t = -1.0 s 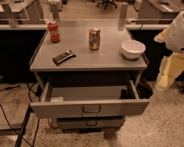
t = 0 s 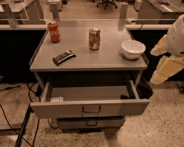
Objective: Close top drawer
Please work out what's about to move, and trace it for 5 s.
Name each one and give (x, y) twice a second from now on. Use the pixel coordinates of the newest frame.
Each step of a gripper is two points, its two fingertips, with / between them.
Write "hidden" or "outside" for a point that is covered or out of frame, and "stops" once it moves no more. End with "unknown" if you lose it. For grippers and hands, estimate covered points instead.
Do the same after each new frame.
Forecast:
robot gripper with yellow fingers: (151, 53)/(154, 82) (148, 69)/(149, 80) (146, 82)/(147, 86) (144, 92)/(145, 96) (142, 102)/(142, 106) (138, 113)/(139, 116) (133, 123)/(134, 127) (131, 122)/(132, 126) (126, 118)/(127, 121) (122, 114)/(123, 117) (118, 109)/(119, 113)

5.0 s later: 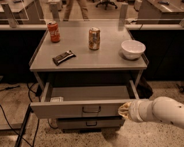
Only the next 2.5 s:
gray drawer with metal handle: (90, 97) (90, 94) (90, 91) (90, 89) (90, 87) (90, 85)
robot gripper with yellow fingers: (118, 109)/(119, 113) (116, 105)/(117, 108) (114, 100)/(114, 103) (114, 96)/(114, 99) (113, 93)/(113, 96) (112, 90)/(112, 93)

